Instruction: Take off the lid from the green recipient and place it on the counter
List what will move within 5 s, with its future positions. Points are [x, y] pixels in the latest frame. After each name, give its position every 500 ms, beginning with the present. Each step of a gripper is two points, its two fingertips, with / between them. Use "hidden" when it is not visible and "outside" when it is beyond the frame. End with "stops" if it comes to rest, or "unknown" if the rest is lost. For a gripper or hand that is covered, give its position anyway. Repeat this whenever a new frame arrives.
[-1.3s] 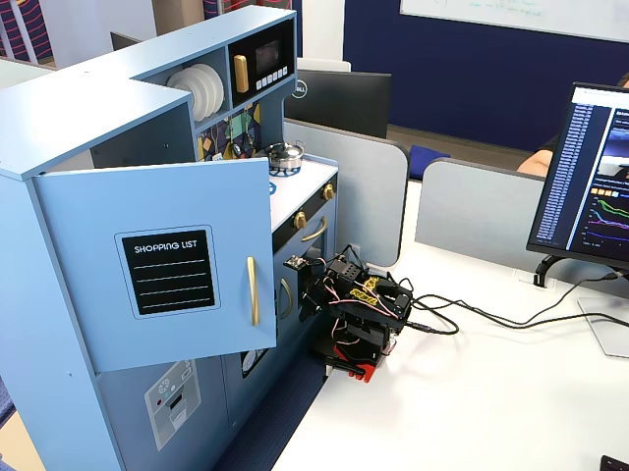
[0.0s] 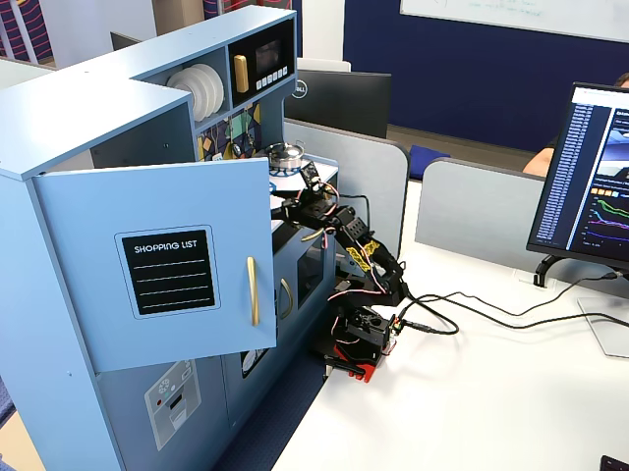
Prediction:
robot gripper: [261, 213]/[259, 216] [256, 207]/[254, 210] [251, 201]/[248, 204] [246, 195]/[243, 198] [259, 195]/[256, 197] [273, 194]/[270, 196] [283, 194]/[276, 198] [287, 197]/[272, 204] [293, 241]/[282, 244] [302, 311]/[299, 308] [305, 322]/[302, 320]

